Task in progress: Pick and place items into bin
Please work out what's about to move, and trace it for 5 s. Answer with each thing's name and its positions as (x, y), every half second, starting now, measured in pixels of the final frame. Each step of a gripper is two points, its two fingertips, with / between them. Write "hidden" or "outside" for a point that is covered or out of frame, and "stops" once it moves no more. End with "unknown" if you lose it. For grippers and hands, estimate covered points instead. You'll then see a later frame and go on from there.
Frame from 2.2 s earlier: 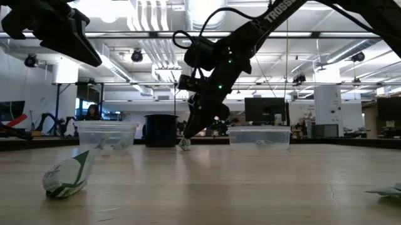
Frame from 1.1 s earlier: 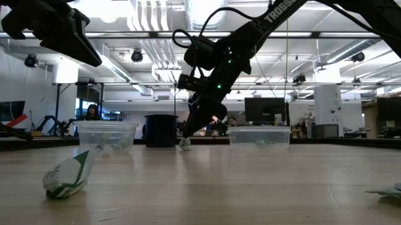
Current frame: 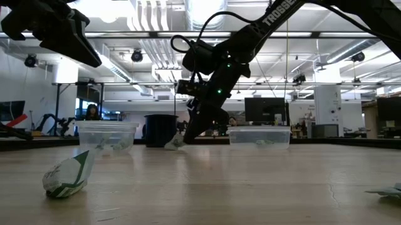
small crumpled green-white wrapper: (175, 142) (184, 118) (217, 114) (249, 116) (251, 125) (253, 133) (254, 140) stops
white packet with green stripes: (68, 174) (68, 174) (68, 174) (68, 174) (68, 174) (68, 174) (68, 174) (68, 174) (68, 174) (66, 174) (57, 176)
robot's left gripper: (98, 62)/(96, 63) (98, 63)/(96, 64) (97, 64)/(96, 65) (100, 61)/(99, 62) (101, 61)/(99, 62) (109, 52)/(107, 52) (109, 54)/(101, 51) (109, 76)/(97, 71) (105, 122)/(91, 119) (104, 133)/(91, 130) (102, 149)/(88, 148)
robot's right gripper: (184, 141)/(184, 141) (189, 119)/(189, 119) (230, 108)/(230, 108) (260, 115)/(260, 115) (262, 122)/(262, 121) (262, 101)/(259, 101) (282, 86)/(279, 86) (286, 92)/(283, 93) (285, 87)/(283, 88) (287, 90)/(285, 90) (288, 91)/(285, 91)

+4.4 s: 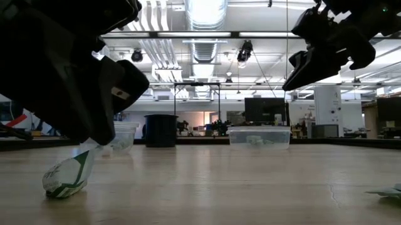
white packet with green stripes: (68, 174) (58, 176) (49, 178) (39, 180) (41, 178) (41, 178) (41, 178) (42, 178) (44, 177) (59, 162) (108, 98)
robot's left gripper: (107, 132)/(94, 129) (103, 146)/(89, 144) (99, 147)/(85, 145) (84, 149)/(68, 145) (90, 144)/(68, 138) (85, 140)/(43, 128) (86, 143)/(43, 131) (81, 162)/(37, 154) (74, 163)/(43, 158) (62, 154)/(58, 154) (118, 89)/(117, 88)

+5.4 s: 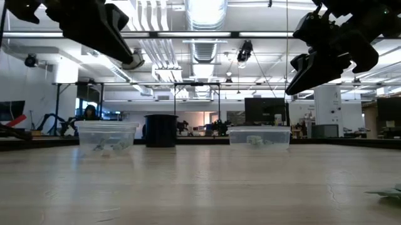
white packet with green stripes: (132, 60) (120, 84) (110, 101) (109, 104) (98, 139) (95, 148) stops
robot's left gripper: (130, 60)/(129, 60) (118, 83)/(117, 83) (105, 99)/(105, 100) (106, 101)/(106, 101) (107, 100)/(104, 103) (124, 81)/(122, 82) (142, 67)/(140, 69) stops
robot's right gripper: (289, 94)/(287, 94) (290, 94)/(288, 94) (290, 95)/(288, 95) (290, 95)/(288, 95) (290, 95)/(288, 95) (295, 83)/(292, 84) (361, 62)/(355, 65) outside outside outside outside

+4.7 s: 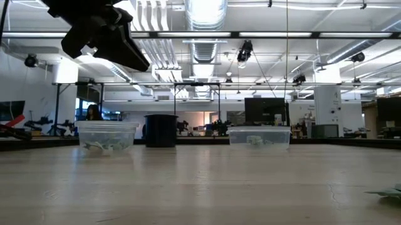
green-white wrapper: hidden hidden hidden hidden hidden hidden (291, 79) (283, 88) (271, 103) (259, 117) (260, 126)
robot's right gripper: outside outside outside outside outside (395, 72)/(395, 72) (307, 72)/(307, 72) (282, 91)/(282, 91) (262, 110)/(262, 110) (263, 118)/(263, 117) (262, 119)/(261, 115)

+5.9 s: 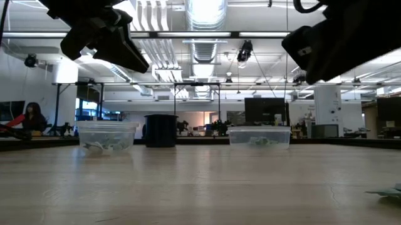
flattened green-white wrapper: (390, 191) (390, 191) (390, 191) (390, 191) (390, 191) (398, 193) hidden hidden (266, 77) (258, 101) (258, 122)
robot's right gripper: (319, 80)/(309, 82) (383, 115)/(362, 117) outside/(376, 88) outside outside/(389, 123) outside outside (354, 102)/(353, 102) (258, 74)/(258, 74) (248, 108)/(248, 108) (252, 119)/(252, 119)

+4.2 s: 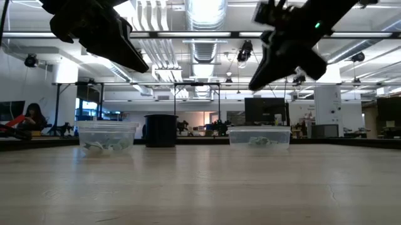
flattened green-white wrapper: (258, 87) (258, 108) (256, 129) (255, 139) stops
robot's left gripper: (143, 68)/(142, 68) (142, 70)/(141, 71) (142, 70)/(141, 71) (147, 65)/(146, 66) (163, 27)/(162, 27) (140, 23)/(139, 22) (118, 35)/(117, 34) (109, 35)/(108, 34) (100, 26)/(99, 24) (98, 25)/(97, 23) (101, 31)/(100, 30)
robot's right gripper: (252, 87)/(252, 86) (250, 116)/(250, 116) (252, 121)/(252, 120) (247, 108)/(247, 105) (262, 59)/(260, 60) (282, 42)/(280, 44) (295, 52)/(293, 55) (296, 53)/(293, 56) (303, 40)/(300, 43) (311, 34)/(309, 37) (309, 53)/(307, 55)

